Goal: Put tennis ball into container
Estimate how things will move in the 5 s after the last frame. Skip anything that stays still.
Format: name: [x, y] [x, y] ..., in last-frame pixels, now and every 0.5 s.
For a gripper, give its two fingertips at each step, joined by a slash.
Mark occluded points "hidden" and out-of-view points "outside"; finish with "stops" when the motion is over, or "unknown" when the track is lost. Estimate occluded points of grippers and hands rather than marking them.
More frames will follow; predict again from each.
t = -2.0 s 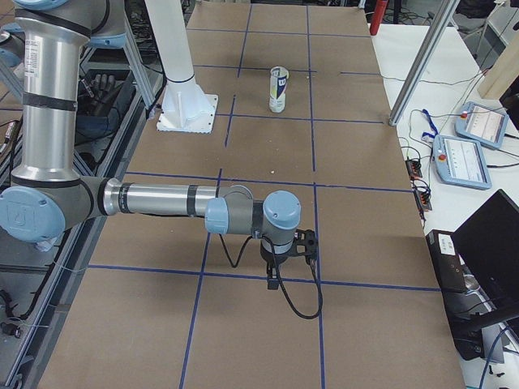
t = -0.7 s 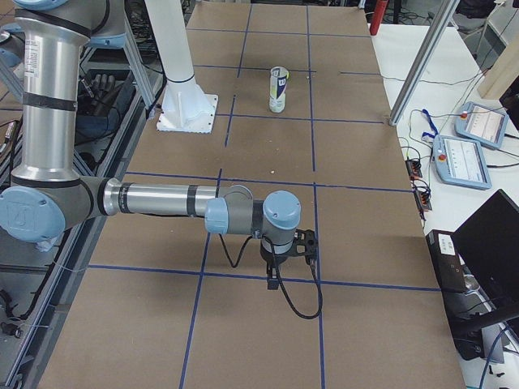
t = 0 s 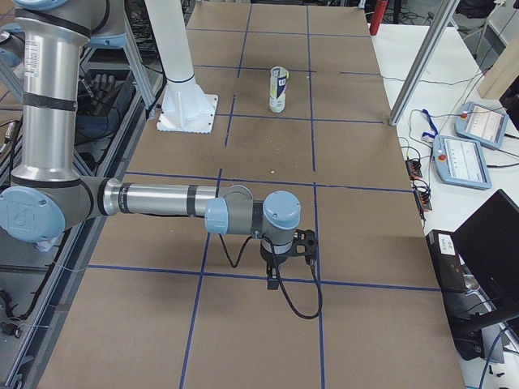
yellow tennis ball: [282, 75] [282, 75] [282, 75] [282, 75] [282, 75] [282, 75] [283, 62] [285, 49] [285, 40] stops
robot's left gripper: [308, 3]/[305, 10] [305, 26]/[304, 34] [296, 50]/[297, 57] [287, 65]/[288, 74] [282, 72]/[283, 81] [281, 75]/[282, 83] [281, 75]/[282, 81] [284, 59]/[285, 64] [284, 39]/[285, 44] [282, 34]/[285, 39] [278, 52]/[282, 58]

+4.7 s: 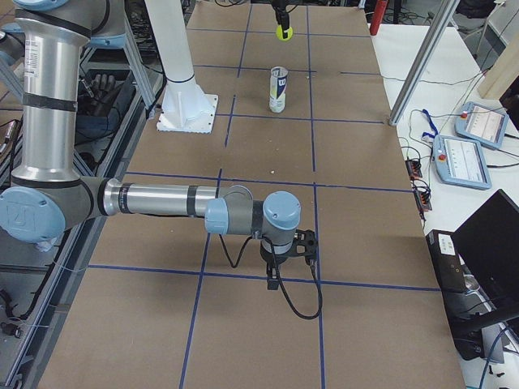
yellow tennis ball: [285, 32] [283, 45] [281, 57] [280, 68] [279, 76] stops
robot's left gripper: [281, 40]/[285, 45] [276, 61]/[280, 67] [277, 67]/[281, 73] [276, 64]/[282, 73] [276, 62]/[282, 71] [286, 45]/[288, 54] [308, 21]/[306, 30] outside/[309, 8] outside/[298, 3] outside/[285, 2] outside

